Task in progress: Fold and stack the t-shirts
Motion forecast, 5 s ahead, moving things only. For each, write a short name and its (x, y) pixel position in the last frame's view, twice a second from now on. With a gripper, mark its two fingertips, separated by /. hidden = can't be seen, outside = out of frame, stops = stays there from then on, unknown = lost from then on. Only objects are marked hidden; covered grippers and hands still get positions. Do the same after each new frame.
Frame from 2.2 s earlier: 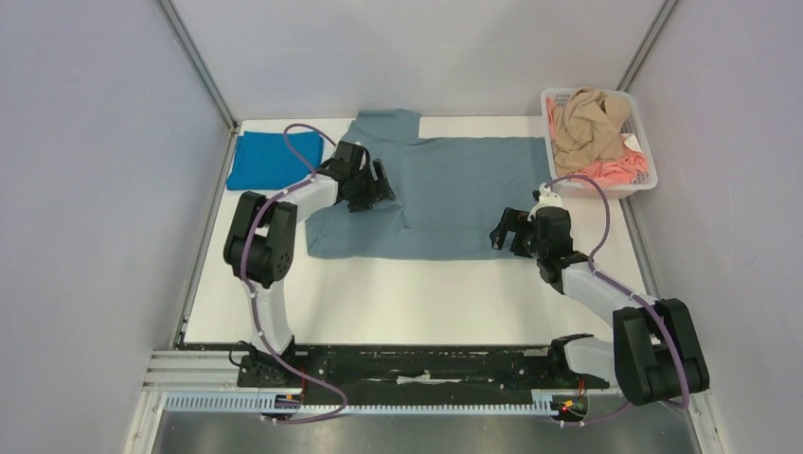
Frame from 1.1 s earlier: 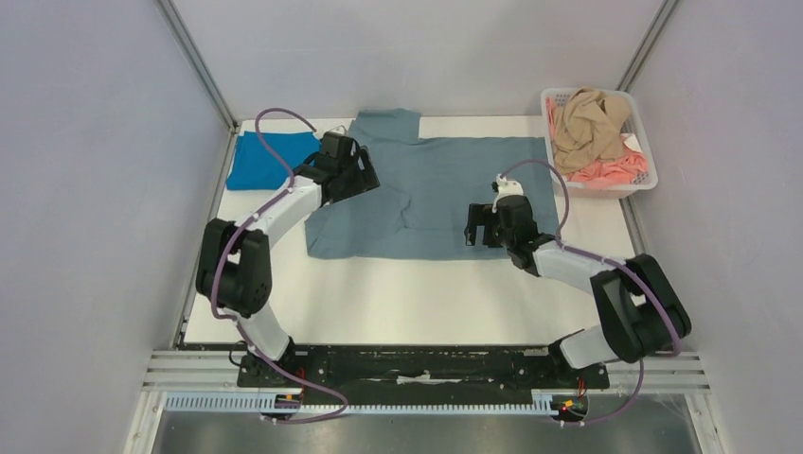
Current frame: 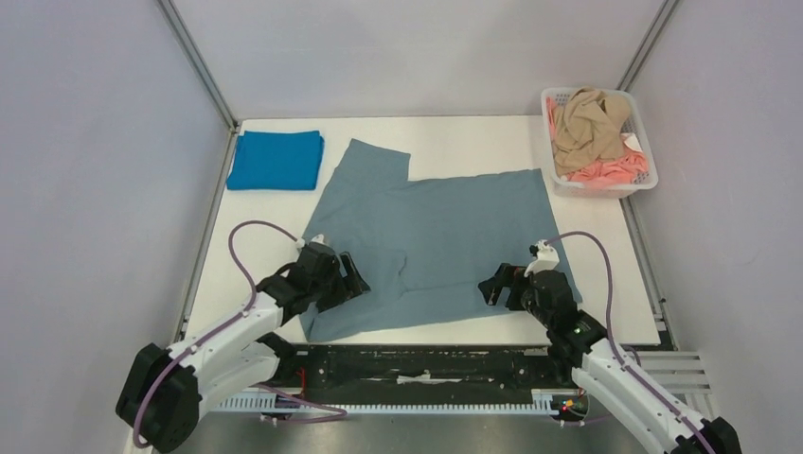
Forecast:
robot's left gripper: (342, 299)/(367, 288) (338, 287)/(364, 274) (341, 177)/(367, 163) (344, 131)/(365, 120) (362, 143)/(380, 131) (370, 161)/(377, 160) (368, 161)/(368, 161) (366, 152)/(366, 152) (366, 163)/(366, 163) (363, 164)/(363, 164) (361, 166)/(361, 166)
robot's right gripper: (478, 287)/(508, 288) (488, 281)/(519, 284) (495, 230)/(531, 238) (504, 216)/(540, 225) (503, 222)/(538, 230) (501, 225)/(536, 233) (503, 212)/(539, 219) (505, 161)/(536, 168) (513, 166)/(535, 171) (524, 179)/(527, 180) (527, 179)/(528, 179)

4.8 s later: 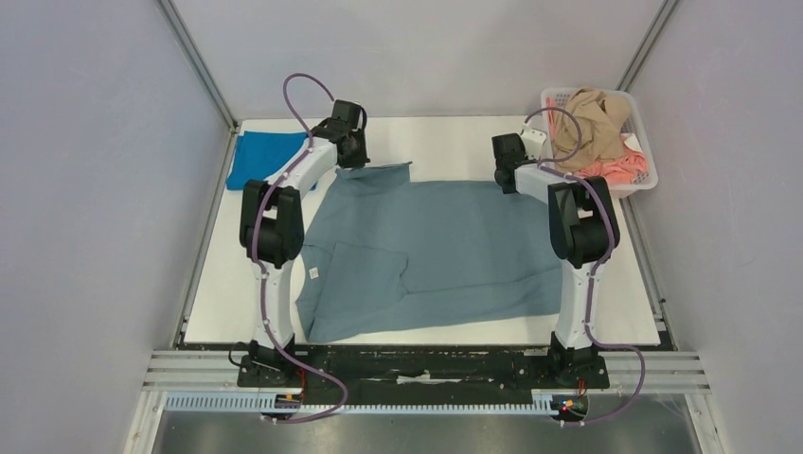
grey-blue t-shirt: (434, 253) (436, 260) (439, 266) (440, 272) (437, 275) (437, 273) (442, 264) (445, 246) (440, 231) stops
robot's left gripper: (363, 165)/(363, 165) (358, 178)/(358, 178) (348, 202)/(348, 202) (334, 236)/(334, 236) (323, 293)/(343, 288) (349, 275)/(376, 267) (355, 259)/(377, 246) (420, 166)/(434, 148) (442, 144)/(449, 125) (437, 142)/(453, 128) (411, 217)/(437, 217)
robot's right gripper: (526, 181)/(526, 181) (525, 184)/(526, 184) (531, 197)/(531, 197) (538, 201)/(538, 201) (541, 254)/(570, 261) (488, 240)/(522, 239) (460, 241)/(491, 238) (437, 274)/(463, 265) (423, 309)/(444, 290) (449, 271)/(480, 260) (467, 302)/(499, 294)

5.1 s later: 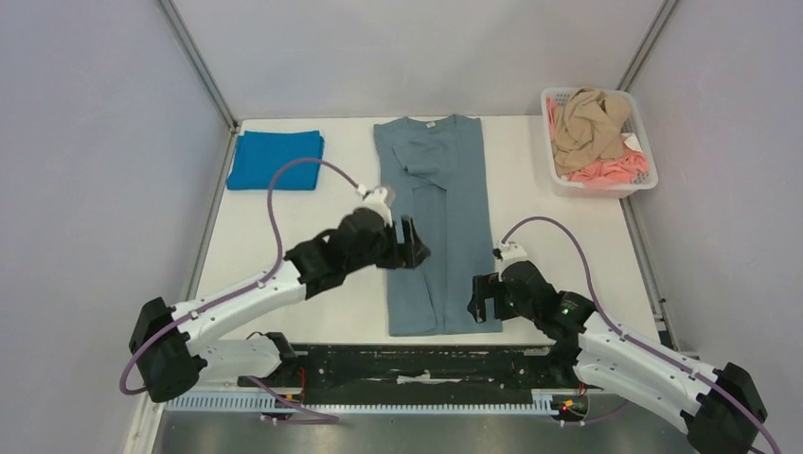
grey-blue t-shirt: (438, 228) (438, 228) (438, 228) (436, 227) (434, 225) (433, 219) (432, 197) (432, 191) stops
robot's left gripper: (402, 250)/(429, 251) (381, 323)/(404, 327) (397, 328)/(397, 328) (393, 331)/(393, 331) (390, 334)/(390, 334) (404, 291)/(404, 291) (395, 222)/(395, 222) (393, 193)/(393, 193) (380, 187)/(399, 180) (364, 227)/(387, 218) (374, 252)/(389, 246)
robot's right gripper: (468, 308)/(500, 299) (475, 316)/(504, 310) (477, 319)/(499, 315) (482, 325)/(482, 325) (477, 328)/(477, 328) (471, 299)/(471, 299) (474, 232)/(474, 232) (477, 198)/(477, 198) (470, 179)/(482, 181) (477, 222)/(507, 227) (476, 245)/(494, 248)

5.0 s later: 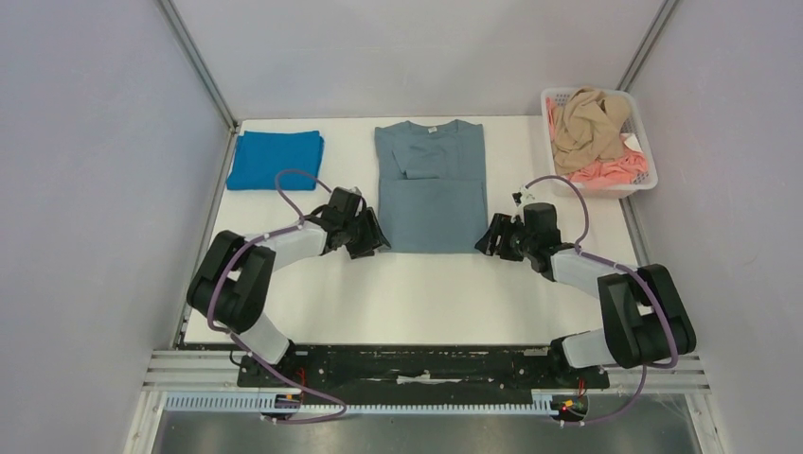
grey-blue t-shirt: (432, 188) (432, 188) (432, 206) (425, 215) (419, 206) (418, 195) (418, 193) (418, 193) (409, 191) (385, 184) (350, 165)
robot's left gripper: (375, 252)/(389, 246) (391, 246)/(391, 246) (384, 297)/(384, 297) (387, 283)/(387, 283) (367, 209)/(367, 209) (364, 168)/(364, 168) (355, 169)/(377, 159) (356, 202)/(379, 193) (375, 193)/(375, 193) (342, 168)/(342, 168) (313, 130)/(313, 130)
robot's right gripper: (476, 246)/(493, 248) (480, 250)/(480, 251) (489, 291)/(490, 291) (492, 275)/(492, 275) (477, 198)/(478, 198) (470, 159)/(470, 159) (443, 146)/(470, 149) (458, 180)/(489, 179) (468, 211)/(498, 207) (477, 219)/(509, 214) (482, 222)/(515, 217)

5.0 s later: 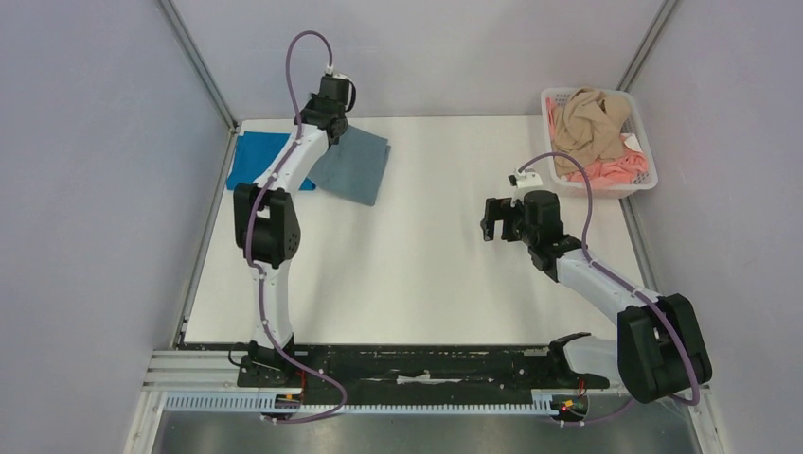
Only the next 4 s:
grey-blue t-shirt: (348, 163) (306, 143) (297, 144) (288, 146) (282, 147) (278, 150) stops
robot's left gripper: (311, 128)/(311, 128) (283, 101)/(283, 101) (278, 95)/(278, 95) (255, 121)/(255, 121) (253, 116)/(253, 116) (225, 109)/(251, 108) (247, 110)/(276, 106) (319, 194)/(346, 191) unknown
robot's right gripper: (482, 222)/(515, 217) (485, 221)/(518, 216) (484, 220)/(518, 216) (484, 222)/(517, 218) (482, 222)/(515, 219) (482, 222)/(515, 219) (483, 217)/(517, 214) (508, 235)/(543, 238) unknown

